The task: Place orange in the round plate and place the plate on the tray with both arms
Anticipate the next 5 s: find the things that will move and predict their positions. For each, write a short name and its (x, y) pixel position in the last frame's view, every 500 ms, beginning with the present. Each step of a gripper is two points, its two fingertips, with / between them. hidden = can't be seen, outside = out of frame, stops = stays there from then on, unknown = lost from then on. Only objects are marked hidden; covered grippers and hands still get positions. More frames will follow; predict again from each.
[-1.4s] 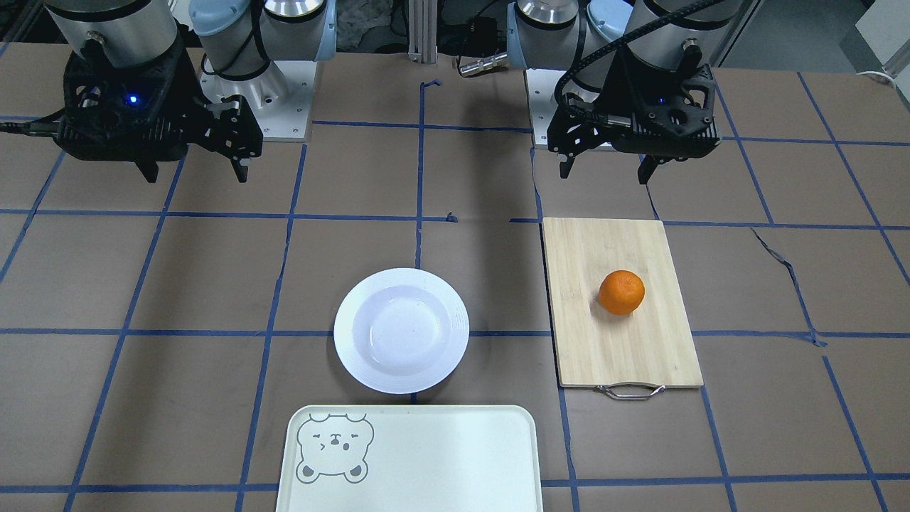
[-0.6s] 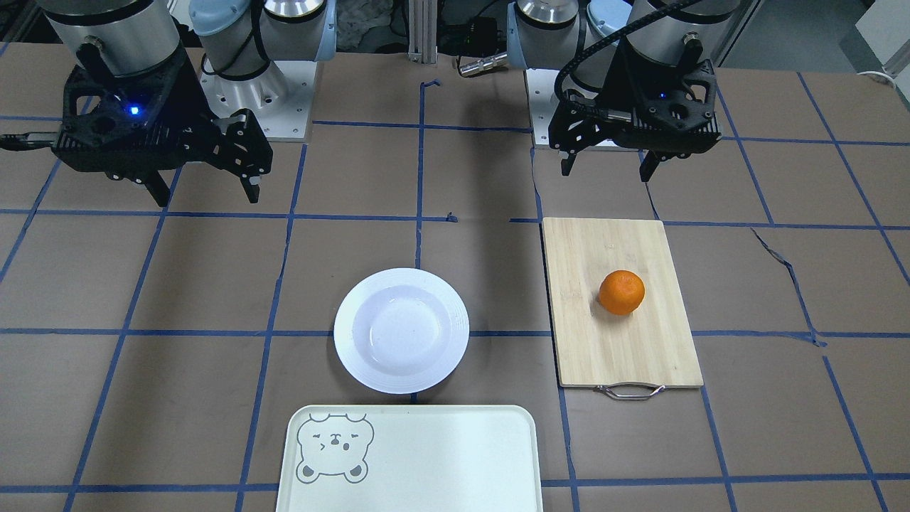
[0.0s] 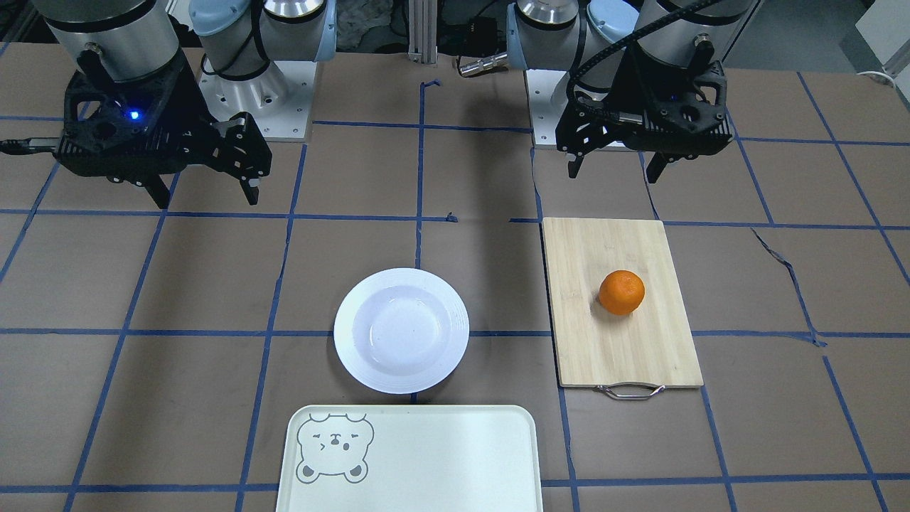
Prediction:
orange: (621, 292) (621, 292) (621, 292) (621, 292) (618, 294) (615, 297) (517, 297) (416, 297) (411, 303) (411, 309) (409, 311)
robot's left gripper: (646, 178)/(574, 174) (656, 228)/(591, 227) (664, 290)/(608, 292) (655, 291)/(604, 291) (644, 290)/(600, 287) (640, 295)/(599, 293) (532, 287)/(489, 286) (438, 294)/(397, 293) (431, 303)/(389, 301) (438, 302)/(384, 297) (505, 233)/(444, 229)
robot's right gripper: (252, 199)/(171, 203) (252, 200)/(171, 203) (252, 200)/(172, 203) (252, 199)/(172, 202) (252, 199)/(172, 202) (253, 199)/(173, 202) (252, 199)/(173, 202) (252, 200)/(173, 202) (253, 200)/(174, 203) (256, 206)/(178, 209) (289, 254)/(230, 265)

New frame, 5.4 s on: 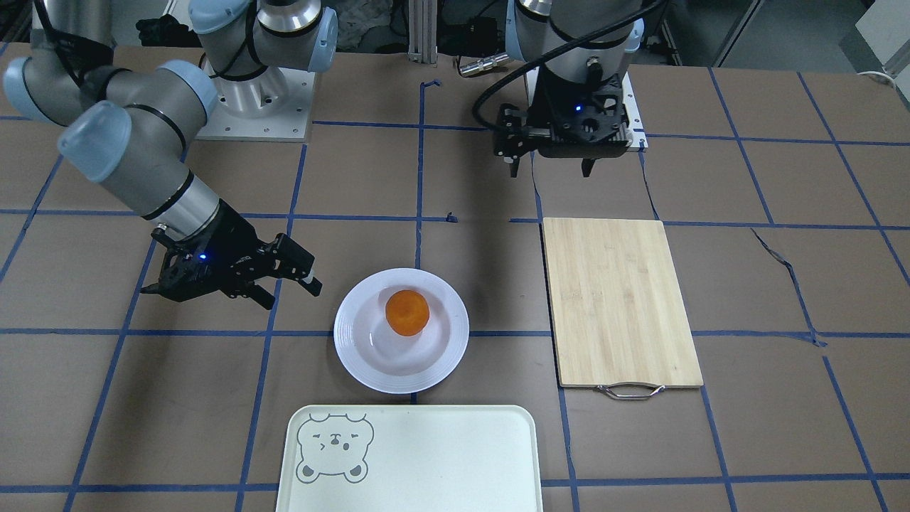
orange: (407, 311) (407, 311) (407, 311) (407, 311) (409, 313) (411, 315) (418, 319) (427, 324) (428, 340) (411, 391) (412, 468)
white round plate: (401, 330) (401, 330) (401, 330) (401, 330) (404, 331) (407, 332) (407, 334) (406, 337) (402, 350) (391, 393) (388, 464)
robot's left gripper: (585, 173)/(519, 174) (628, 176)/(561, 180) stops
robot's right gripper: (318, 291)/(275, 303) (351, 294)/(319, 312) (361, 293)/(332, 313) (371, 293)/(347, 312) (382, 290)/(360, 308) (386, 292)/(371, 304) (381, 296)/(377, 299) (378, 296)/(376, 297) (374, 305)/(372, 305) (357, 359)/(355, 359) (357, 422)/(356, 421)

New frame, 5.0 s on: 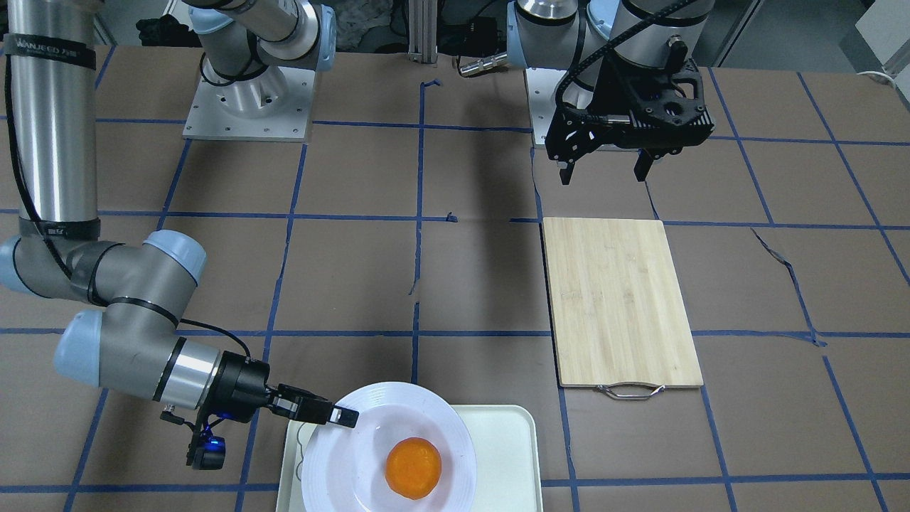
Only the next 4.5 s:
orange: (412, 468) (416, 472) (415, 476) (397, 479) (380, 481) (373, 483) stops
robot's left gripper: (635, 178)/(567, 182) (634, 178)/(567, 182) (634, 178)/(566, 182) (634, 178)/(566, 182) (634, 178)/(566, 182) (634, 178)/(566, 182) (634, 178)/(566, 182) (634, 178)/(566, 182) (630, 177)/(562, 179) (624, 165)/(556, 165)
robot's right gripper: (357, 422)/(356, 421) (364, 428)/(363, 427) (364, 430)/(362, 429) (357, 435)/(347, 430) (295, 440)/(276, 433) (253, 392)/(217, 383) (256, 272)/(200, 264) (258, 206)/(196, 202) (251, 214)/(174, 211) (248, 205)/(167, 206)

